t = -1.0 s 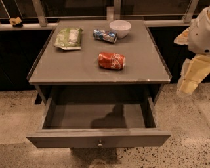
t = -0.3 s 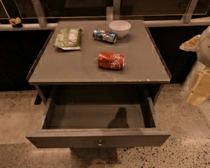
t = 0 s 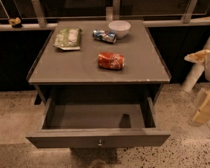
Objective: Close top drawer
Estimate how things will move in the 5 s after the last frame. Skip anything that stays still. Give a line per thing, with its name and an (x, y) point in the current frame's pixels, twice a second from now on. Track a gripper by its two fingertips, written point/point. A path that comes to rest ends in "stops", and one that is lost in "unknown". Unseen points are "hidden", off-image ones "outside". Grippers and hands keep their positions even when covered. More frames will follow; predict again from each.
gray top drawer: (99, 117) (99, 117) (99, 117) (99, 117) (99, 117) (99, 117) (99, 117) (99, 116) (99, 112) (99, 106) (100, 100)
robot gripper with yellow fingers: (185, 58)/(193, 124) (188, 82)/(194, 149) (188, 97)/(191, 160) (186, 109)/(187, 164) (185, 120)/(184, 167) (172, 131)/(170, 167) (160, 141)/(157, 167) (154, 140)/(149, 167) (156, 135)/(148, 167) (160, 125)/(150, 157) (164, 114)/(150, 147)

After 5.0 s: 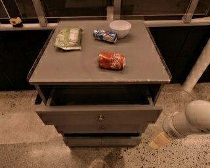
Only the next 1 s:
robot gripper with yellow fingers: (164, 114)/(150, 147) (159, 113)/(148, 148) (156, 111)/(147, 146)

